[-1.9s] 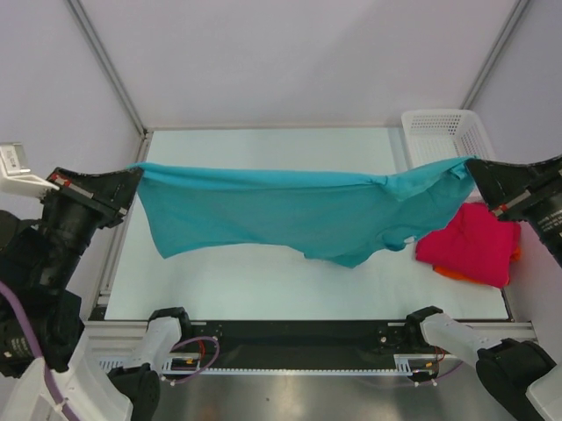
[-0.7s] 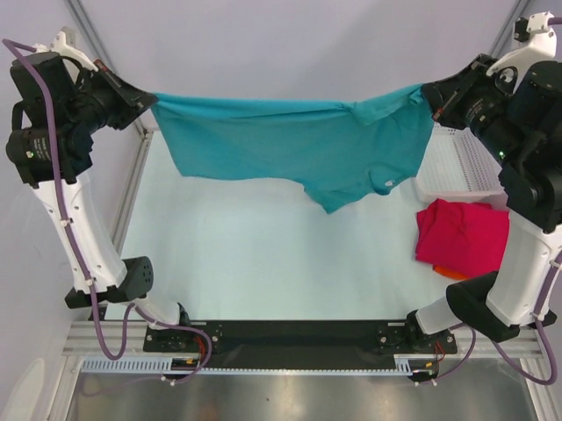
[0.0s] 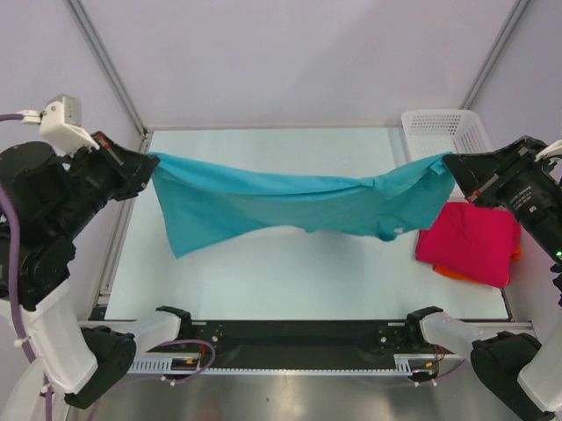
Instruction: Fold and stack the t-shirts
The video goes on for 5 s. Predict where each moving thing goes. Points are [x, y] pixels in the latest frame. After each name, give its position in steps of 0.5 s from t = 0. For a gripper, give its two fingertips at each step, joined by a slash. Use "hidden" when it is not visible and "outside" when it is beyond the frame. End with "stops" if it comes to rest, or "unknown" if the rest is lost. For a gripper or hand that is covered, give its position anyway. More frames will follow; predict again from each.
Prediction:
teal t-shirt: [293, 198] [294, 183] [282, 146] [232, 150] [196, 159] [203, 162] [207, 167] [226, 178] [230, 184] [240, 171] [307, 111]
robot's left gripper: [157, 154]/[157, 154] [168, 115]/[168, 115] [158, 77]/[158, 77] [171, 89]/[171, 89] [171, 84]/[171, 84] [185, 100]/[185, 100] [202, 122]/[202, 122] [241, 134]/[241, 134] [241, 136]/[241, 136] [209, 121]/[209, 121] [177, 93]/[177, 93]
robot's right gripper: [445, 152]/[445, 152] [442, 111]/[442, 111] [434, 78]/[434, 78] [453, 80]/[453, 80] [436, 78]/[436, 78] [298, 145]/[301, 146] [238, 205]/[243, 206] [233, 207]/[239, 208] [238, 212]/[238, 212] [285, 157]/[285, 157] [432, 48]/[432, 48]

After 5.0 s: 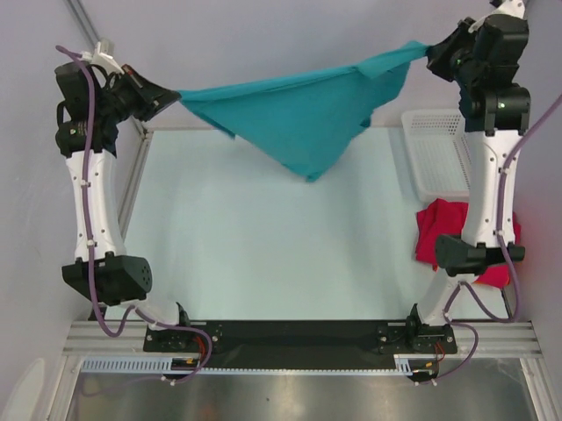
teal t-shirt: [307, 111] [297, 150] [295, 177] [294, 204] [296, 204] [305, 157] [307, 183] [307, 230] [312, 246] stops
robot's left gripper: [177, 94]/[177, 94] [182, 109]/[182, 109] [194, 178]/[194, 178] [203, 222]/[203, 222] [194, 138]/[194, 138] [198, 77]/[198, 77] [220, 198]/[220, 198] [223, 240]/[223, 240] [212, 241]/[225, 226] [212, 218]/[223, 199] [213, 223]/[225, 206]
robot's right gripper: [431, 51]/[431, 51] [399, 98]/[399, 98] [384, 173]/[384, 173] [387, 230]/[387, 230] [389, 131]/[389, 131] [441, 70]/[441, 70] [394, 218]/[394, 218] [395, 263]/[395, 263] [387, 258]/[398, 264] [353, 222]/[364, 227] [327, 183]/[338, 187]

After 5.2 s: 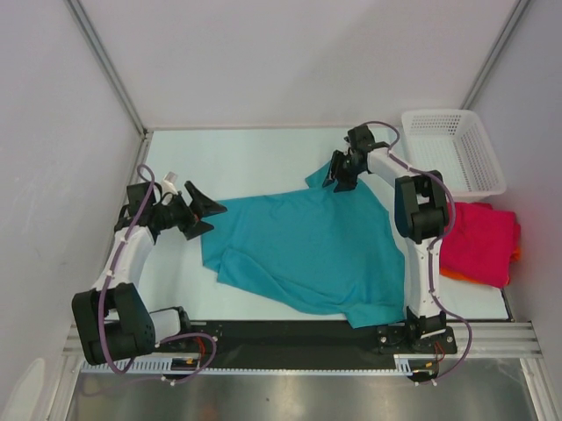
teal t-shirt: [314, 249] [314, 249] [314, 249] [314, 249] [314, 249] [325, 234] [335, 221] stops
robot's left gripper: [213, 226]/[225, 209] [212, 228]/[225, 211] [212, 229]/[225, 212] [212, 230]/[225, 213] [212, 231]/[225, 214] [212, 235]/[225, 218] [213, 239]/[227, 221] [223, 219]/[237, 203] [242, 223]/[255, 212] [237, 243]/[252, 234] [236, 243]/[250, 235]
robot's right gripper: [324, 186]/[335, 190] [333, 163]/[344, 168] [346, 157]/[357, 164] [324, 162]/[334, 166] [338, 163]/[338, 163] [374, 144]/[374, 144] [366, 131]/[379, 139] [329, 173]/[345, 178] [337, 231]/[355, 234] [343, 247]/[361, 250] [343, 249]/[360, 254]

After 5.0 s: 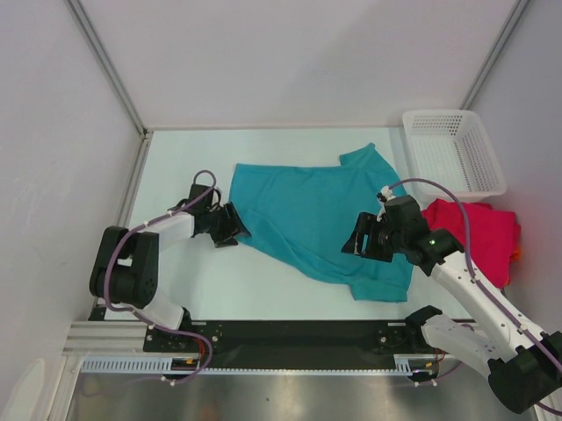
teal t-shirt: [335, 221] [334, 221] [330, 223] [325, 226] [325, 226] [326, 226] [327, 225] [327, 226] [327, 226] [327, 227] [325, 233]
robot's left gripper: [237, 243]/[249, 235] [242, 242]/[242, 242] [236, 267]/[236, 267] [236, 275]/[236, 275] [238, 268]/[238, 268] [238, 264]/[238, 264] [237, 263]/[237, 263] [241, 269]/[241, 269] stops
robot's right gripper: [343, 250]/[361, 254] [345, 258]/[363, 262] [356, 268]/[376, 273] [367, 286]/[388, 292] [365, 284]/[386, 291] [341, 278]/[361, 282] [331, 295]/[347, 297] [348, 297]/[368, 301] [351, 298]/[370, 302] [357, 304]/[357, 304] [356, 310]/[356, 310]

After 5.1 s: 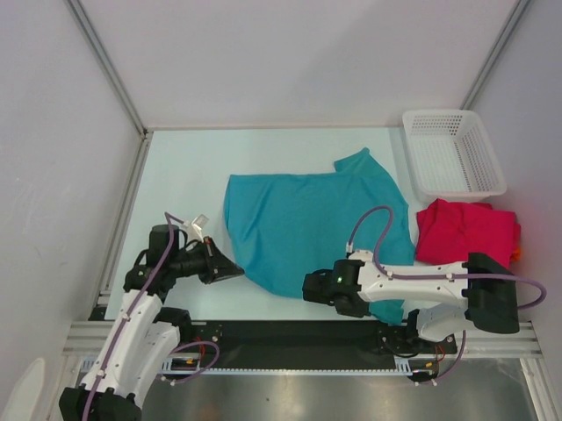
teal t-shirt: [325, 234] [327, 225] [326, 217] stops
robot's left gripper: [243, 271]/[243, 271] [241, 247]/[241, 247] [236, 215]/[236, 215] [230, 217]/[230, 217] [225, 229]/[234, 217] [208, 242]/[217, 235] [219, 236]/[228, 231] [223, 240]/[230, 235] [224, 242]/[232, 238] [228, 246]/[228, 246] [223, 245]/[223, 245]
robot's right gripper: [357, 311]/[357, 311] [361, 279]/[361, 279] [370, 233]/[370, 233] [368, 222]/[368, 222] [369, 212]/[383, 214] [363, 238]/[378, 240] [363, 249]/[378, 251] [363, 249]/[378, 251] [365, 249]/[380, 251] [367, 249]/[382, 251] [374, 250]/[390, 254]

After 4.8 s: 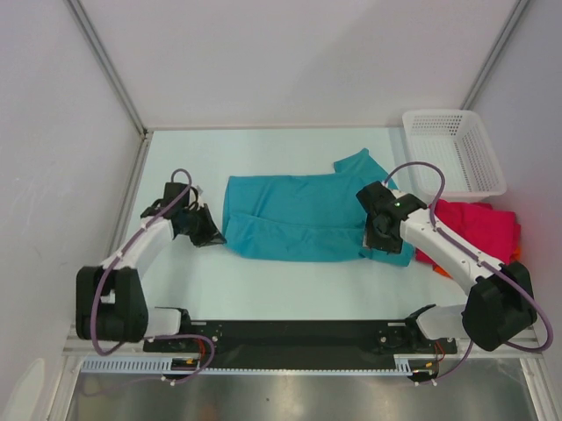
teal t-shirt: [324, 217] [319, 219] [315, 221] stops
robot's left gripper: [225, 241]/[225, 241] [221, 256]/[221, 256] [214, 261]/[214, 261] [207, 265]/[217, 259] [208, 264]/[218, 259] stops
robot's right gripper: [372, 248]/[387, 252] [379, 247]/[399, 252] [391, 236]/[410, 242] [384, 235]/[402, 239] [377, 238]/[394, 241] [384, 236]/[384, 236] [390, 227]/[390, 227] [389, 227]/[395, 228] [389, 232]/[395, 234] [391, 234]/[397, 235] [395, 234]/[395, 234]

